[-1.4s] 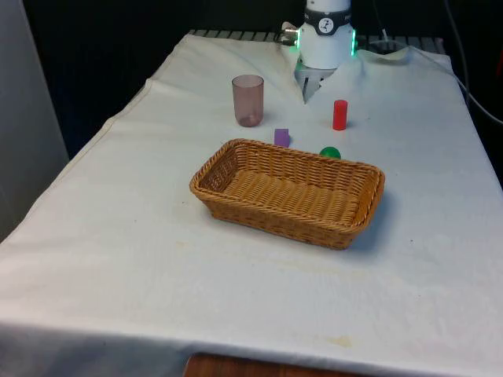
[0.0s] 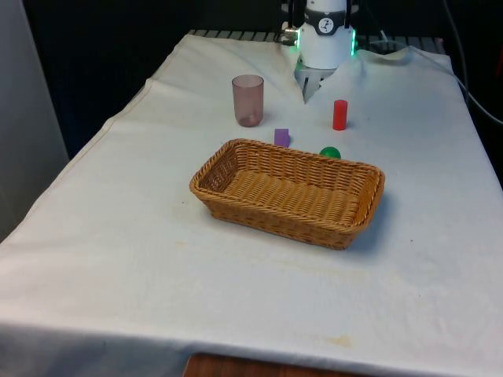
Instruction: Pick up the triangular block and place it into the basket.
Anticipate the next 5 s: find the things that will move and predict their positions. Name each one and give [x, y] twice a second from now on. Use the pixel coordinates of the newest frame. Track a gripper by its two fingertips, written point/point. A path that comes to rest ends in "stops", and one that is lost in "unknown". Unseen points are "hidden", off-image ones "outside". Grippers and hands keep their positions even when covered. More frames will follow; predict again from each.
purple triangular block: [282, 138] [282, 138] [282, 138] [282, 138] [282, 138] [282, 138] [276, 138] [274, 135] [273, 124] [271, 114] [270, 110]
black two-finger gripper: [290, 27]/[347, 28] [291, 49]/[345, 50] [283, 75]/[334, 76] [274, 92]/[323, 95] [266, 109]/[312, 113] [257, 125]/[301, 130] [260, 135]/[286, 139] [263, 135]/[282, 137] [263, 124]/[282, 128] [261, 114]/[280, 117] [260, 110]/[281, 114]

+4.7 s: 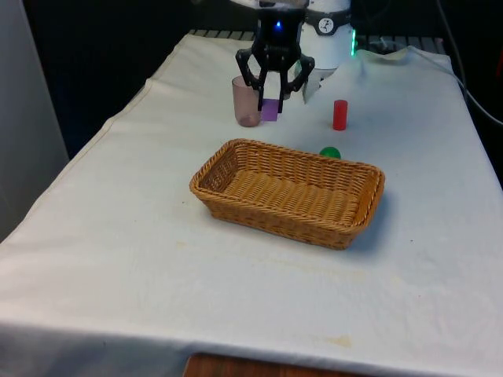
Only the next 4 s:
purple triangular block: [270, 110] [270, 110] [275, 127] [276, 160] [274, 183] [270, 189] [266, 192] stops
black two-finger gripper: [259, 110]/[280, 113] [260, 111]/[281, 114] [263, 127]/[286, 131] [265, 160]/[287, 165] [262, 182]/[290, 187] [260, 175]/[299, 180] [257, 160]/[308, 167] [256, 145]/[318, 153] [260, 129]/[324, 137]

